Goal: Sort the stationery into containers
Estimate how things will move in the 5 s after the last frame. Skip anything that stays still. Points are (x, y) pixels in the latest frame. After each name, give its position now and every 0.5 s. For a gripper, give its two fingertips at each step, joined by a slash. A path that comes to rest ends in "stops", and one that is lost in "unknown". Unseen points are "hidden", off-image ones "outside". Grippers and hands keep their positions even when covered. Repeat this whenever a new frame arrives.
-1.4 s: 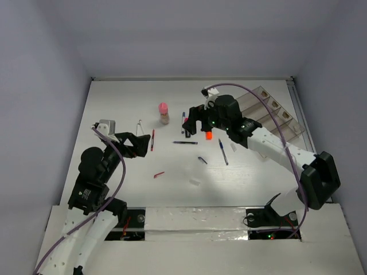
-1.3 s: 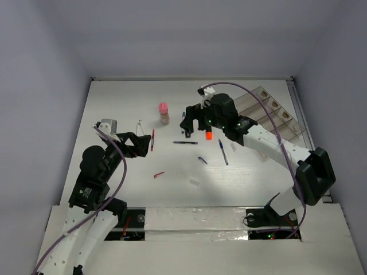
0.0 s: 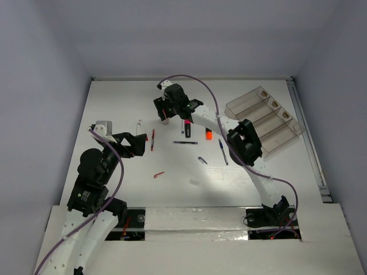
pink-capped small bottle: (164, 113) (199, 105) (234, 97) (263, 91) (257, 92) (256, 96) stops
orange highlighter: (209, 129) (209, 129) (209, 129) (209, 129) (209, 129) (209, 129) (209, 129) (209, 129) (208, 126) (237, 112) (267, 104)
robot's left gripper: (125, 133)/(145, 134) (126, 133)/(147, 134) (127, 133)/(147, 134) (127, 133)/(147, 135) (127, 133)/(147, 135) (127, 133)/(147, 135) (128, 133)/(148, 135) (129, 133)/(149, 135) (130, 134)/(150, 135) (131, 134)/(151, 136) (135, 135)/(154, 139)
robot's right gripper: (158, 115)/(169, 109) (163, 108)/(170, 104) (246, 66)/(256, 67) (260, 86)/(269, 88) (256, 87)/(264, 88) (252, 89)/(265, 91) (239, 88)/(252, 89) (208, 124)/(220, 123) (206, 129)/(211, 129) (225, 101)/(230, 102) (266, 102)/(269, 106)

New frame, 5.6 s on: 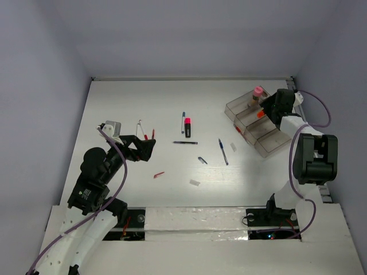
pink highlighter: (188, 128) (188, 128) (188, 128) (188, 128) (188, 128) (189, 127) (211, 121) (256, 110) (259, 111) (253, 112) (251, 116)
robot's right gripper: (264, 103)/(270, 112) (250, 99)/(260, 107) (198, 115)/(210, 115) (183, 124)/(194, 121) (188, 126)/(195, 124) (186, 128)/(194, 126) (194, 124)/(199, 124) (255, 105)/(259, 108) (260, 107)/(263, 111) (257, 102)/(264, 111) (232, 101)/(242, 107)

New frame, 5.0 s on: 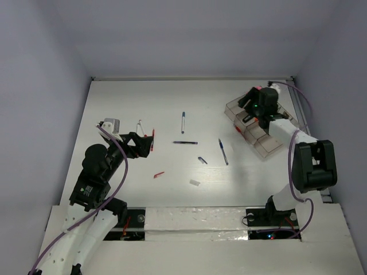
white marker with blue cap: (183, 123) (183, 123) (184, 121) (193, 115) (234, 99) (275, 118) (270, 121) (262, 125) stops
robot's left gripper: (132, 134)/(152, 136) (125, 136)/(146, 133) (125, 136)/(146, 133) (125, 136)/(146, 134) (127, 136)/(148, 135) (129, 136)/(149, 136) (130, 137)/(150, 136) (133, 137)/(149, 135) (133, 129)/(137, 128) (131, 138)/(136, 137) (136, 133)/(137, 132)
robot's right gripper: (238, 101)/(247, 107) (185, 117)/(194, 115) (181, 123)/(189, 121) (184, 120)/(184, 120) (252, 95)/(252, 95) (277, 118)/(277, 118) (271, 116)/(275, 120) (262, 107)/(268, 113) (215, 126)/(218, 126) (215, 131)/(219, 130) (215, 130)/(219, 130)

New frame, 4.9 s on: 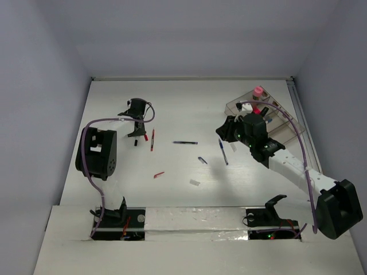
white marker with black cap: (137, 135) hidden hidden hidden (268, 113) (268, 116) (265, 129) (264, 134) stops
robot's left gripper: (134, 134)/(138, 134) (131, 129)/(132, 129) (208, 101)/(209, 101) (255, 107)/(256, 108) (264, 112)/(265, 112) (267, 118)/(268, 118) (263, 114)/(270, 119) (253, 100)/(266, 109) (156, 100)/(177, 101) (118, 130)/(139, 126) (119, 134)/(142, 132)
robot's right gripper: (215, 130)/(219, 130) (217, 129)/(224, 128) (266, 114)/(281, 113) (272, 121)/(287, 120) (265, 125)/(279, 121) (263, 126)/(277, 122) (263, 126)/(277, 122) (266, 123)/(281, 119) (220, 120)/(233, 118) (161, 127)/(173, 122) (142, 122)/(150, 118)

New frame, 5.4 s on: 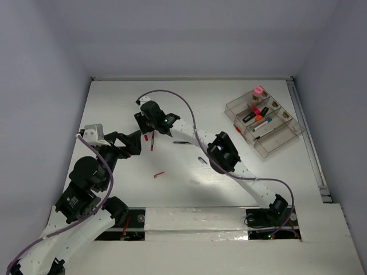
white marker with red cap: (143, 131) (143, 131) (135, 127) (151, 101) (240, 104) (276, 116) (273, 121) (267, 128) stops
blue ballpoint pen: hidden hidden hidden (223, 152) (223, 152) (223, 152) (223, 152) (223, 152) (223, 152) (223, 152) (207, 145)
robot's left gripper: (117, 131)/(140, 130) (119, 130)/(141, 130) (116, 131)/(139, 130) (115, 131)/(137, 129) (125, 131)/(147, 131) (131, 131)/(152, 134) (132, 131)/(154, 135) (134, 131)/(155, 135) (138, 131)/(159, 134) stops
robot's right gripper: (141, 128)/(149, 124) (142, 131)/(144, 129) (134, 131)/(136, 130) (142, 101)/(144, 101) (246, 101)/(248, 102) (283, 114)/(284, 116) (273, 120)/(274, 121) (267, 113)/(272, 121) (226, 132)/(233, 133) (218, 145)/(226, 144) (222, 143)/(222, 143)

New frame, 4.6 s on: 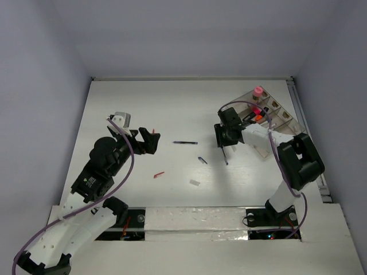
blue ballpoint pen: (223, 152) (205, 143) (186, 135) (172, 130) (165, 131) (161, 132) (159, 132) (158, 132) (158, 132) (158, 132) (164, 133)
robot's left gripper: (138, 130)/(159, 133) (140, 130)/(160, 134) (155, 130)/(171, 138) (161, 132)/(173, 138) (165, 133)/(170, 136) (165, 135)/(166, 135) stops
robot's right gripper: (219, 145)/(226, 144) (222, 143)/(222, 143) (196, 109)/(196, 109) (168, 119)/(168, 119) (163, 119)/(163, 119) (162, 121)/(164, 120) (199, 123)/(203, 122) (202, 154)/(210, 150) (198, 158)/(205, 154) (198, 160)/(203, 157) (201, 157)/(202, 156)

